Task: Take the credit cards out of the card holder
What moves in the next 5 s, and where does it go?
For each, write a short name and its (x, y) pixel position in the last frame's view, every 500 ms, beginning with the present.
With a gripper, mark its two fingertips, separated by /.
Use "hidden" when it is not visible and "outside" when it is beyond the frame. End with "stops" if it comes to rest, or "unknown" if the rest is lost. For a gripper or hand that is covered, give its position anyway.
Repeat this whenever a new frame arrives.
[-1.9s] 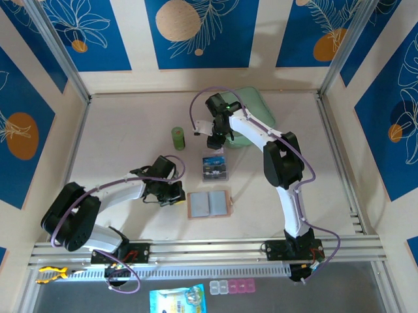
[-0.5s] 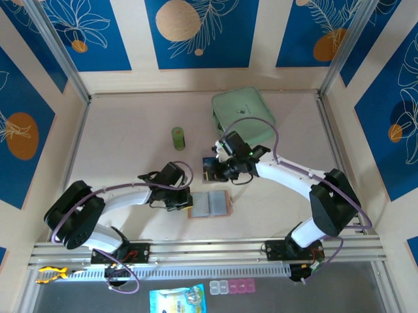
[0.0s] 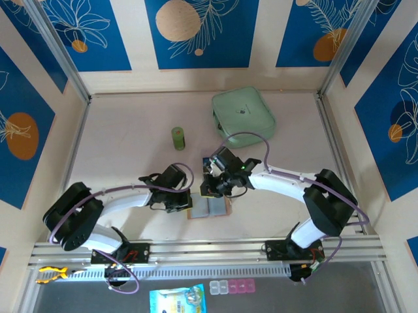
robot's left gripper: (191, 204)/(191, 204) (188, 206)/(188, 206) (187, 207)/(187, 207) (187, 207)/(187, 207) (187, 206)/(187, 206) (187, 206)/(187, 206) (187, 206)/(187, 206) (187, 201)/(188, 200) (192, 197)/(196, 196) stops
robot's right gripper: (205, 188)/(207, 188) (203, 193)/(205, 193) (198, 196)/(204, 198) (203, 198)/(209, 200) (208, 198)/(214, 199) (202, 195)/(207, 197) (207, 195)/(212, 197) (208, 197)/(213, 198) (208, 197)/(213, 198) (207, 197)/(212, 198) (208, 191)/(213, 192)

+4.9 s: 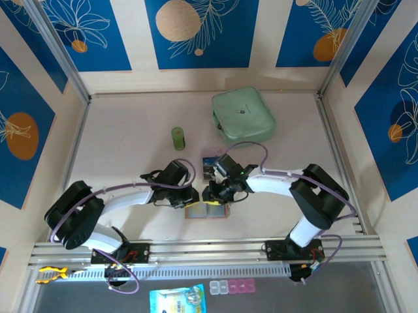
robot's left gripper: (195, 199)/(198, 198) (200, 199)/(203, 198) (211, 197)/(216, 195) (211, 199)/(219, 197) (195, 197)/(199, 196) (190, 202)/(192, 202) (191, 204)/(192, 203) (191, 204)/(192, 203) (191, 204)/(192, 203) (192, 201)/(193, 201) (194, 203)/(194, 203)
robot's right gripper: (207, 195)/(213, 196) (218, 184)/(224, 186) (226, 184)/(231, 186) (228, 184)/(233, 186) (219, 190)/(224, 192) (210, 194)/(214, 196) (206, 197)/(210, 198) (204, 198)/(208, 200) (206, 198)/(211, 199) (206, 195)/(210, 196) (208, 194)/(212, 195)

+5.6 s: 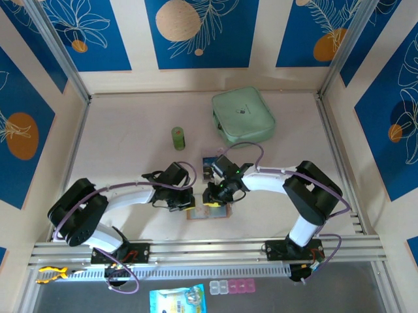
pale pink credit card: (201, 206) (201, 206) (201, 206) (202, 206) (205, 205) (211, 203) (213, 203) (213, 202) (212, 202) (216, 189) (218, 167)
robot's left gripper: (194, 204)/(194, 204) (194, 204)/(194, 204) (194, 204)/(194, 204) (194, 204)/(194, 204) (194, 204)/(194, 204) (194, 204)/(194, 204) (195, 204)/(195, 204) (199, 204)/(199, 204) (194, 204)/(194, 204) (190, 202)/(190, 202) (185, 199)/(185, 199)
robot's right gripper: (208, 197)/(213, 199) (209, 197)/(214, 198) (209, 199)/(214, 200) (209, 198)/(211, 199) (214, 196)/(216, 196) (220, 194)/(221, 194) (218, 195)/(219, 195) (217, 195)/(219, 195) (219, 192)/(220, 192) (222, 181)/(223, 181) (228, 159)/(228, 159)

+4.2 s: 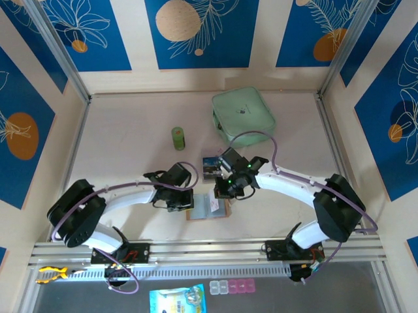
pale pink credit card: (214, 200) (217, 178) (218, 163) (217, 154) (216, 149) (214, 152) stops
robot's left gripper: (192, 205)/(192, 205) (189, 199)/(189, 199) (182, 199)/(182, 199) (179, 198)/(179, 198) (178, 198)/(178, 198) (182, 198)/(182, 198) (187, 201)/(187, 201) (187, 203)/(188, 203) (187, 203)/(188, 203) (187, 203)/(187, 203) (173, 188)/(183, 187)
robot's right gripper: (222, 190)/(222, 190) (226, 170)/(227, 170) (228, 148)/(228, 147) (224, 140)/(224, 139) (226, 143)/(227, 140) (223, 139)/(225, 136) (217, 160)/(218, 160) (201, 192)/(206, 192) (198, 202)/(202, 202) (201, 201)/(206, 201) (211, 177)/(225, 178)

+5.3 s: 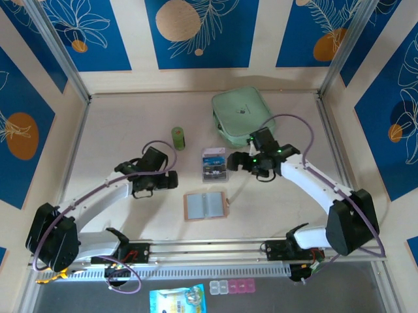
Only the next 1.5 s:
robot's left gripper: (147, 180)/(170, 177) (115, 160)/(139, 158) (114, 154)/(137, 152) (120, 149)/(142, 149)
robot's right gripper: (238, 161)/(260, 166) (282, 154)/(303, 163) (277, 141)/(298, 145) (271, 144)/(293, 146)

